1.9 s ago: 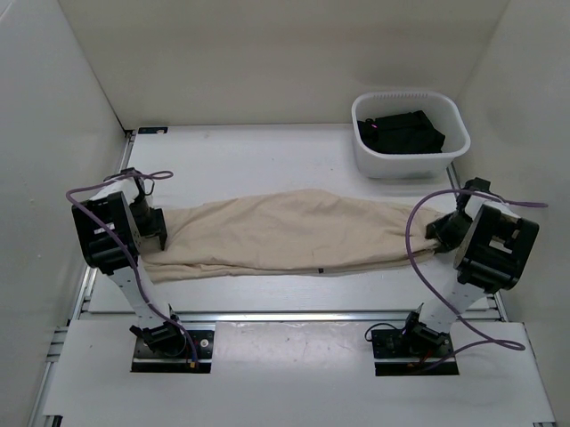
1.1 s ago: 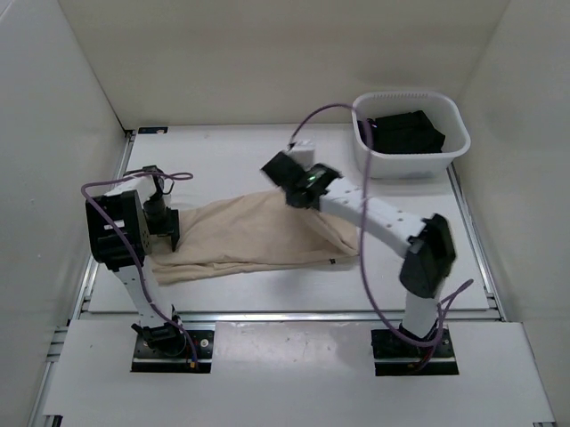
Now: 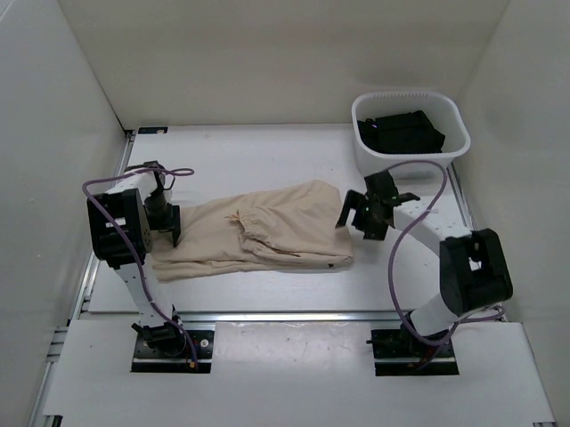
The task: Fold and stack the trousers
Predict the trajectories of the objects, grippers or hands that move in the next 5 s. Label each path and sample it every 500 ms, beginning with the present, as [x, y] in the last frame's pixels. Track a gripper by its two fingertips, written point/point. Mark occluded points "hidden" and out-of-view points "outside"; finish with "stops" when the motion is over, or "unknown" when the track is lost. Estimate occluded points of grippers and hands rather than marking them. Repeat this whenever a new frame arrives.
beige trousers: [260, 233] [264, 234] [269, 236] [271, 237] [252, 237] [296, 226] [281, 244] [280, 245] [279, 244] [277, 241] [274, 239]
robot's left gripper: [152, 247]/[174, 245] [149, 244]/[173, 242] [144, 226]/[172, 222] [175, 248]/[200, 243] [200, 255]/[201, 255] [230, 244]/[242, 246] [204, 246]/[226, 243] [200, 253]/[223, 248] [195, 185]/[223, 188] [255, 222]/[270, 228] [225, 199]/[225, 199]
robot's right gripper: [336, 226]/[362, 235] [340, 245]/[340, 245] [372, 201]/[372, 201] [257, 214]/[257, 214] [250, 213]/[250, 213] [335, 166]/[335, 166] [258, 238]/[258, 238] [224, 251]/[243, 243] [295, 209]/[321, 205] [316, 259]/[340, 265] [324, 272]/[324, 272]

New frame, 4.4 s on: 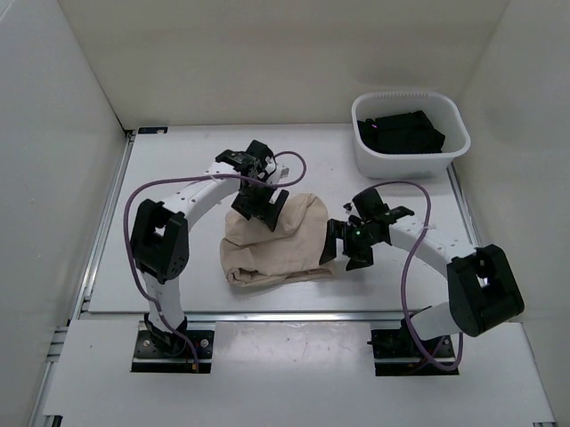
robot's left gripper: [251, 218]/[274, 228] [235, 204]/[235, 204] [203, 208]/[226, 206] [192, 258]/[218, 254] [219, 271]/[219, 271] [204, 281]/[221, 279] [199, 213]/[215, 212] [221, 216]/[226, 215] [217, 208]/[224, 207] [131, 181]/[162, 176] [113, 249]/[144, 239]
robot's right gripper: [320, 262]/[345, 267] [324, 271]/[324, 271] [317, 269]/[335, 275] [308, 205]/[328, 214] [317, 211]/[317, 211] [324, 202]/[331, 210] [327, 198]/[333, 200] [330, 269]/[330, 269] [327, 268]/[327, 268] [357, 212]/[387, 217] [373, 223]/[405, 230]

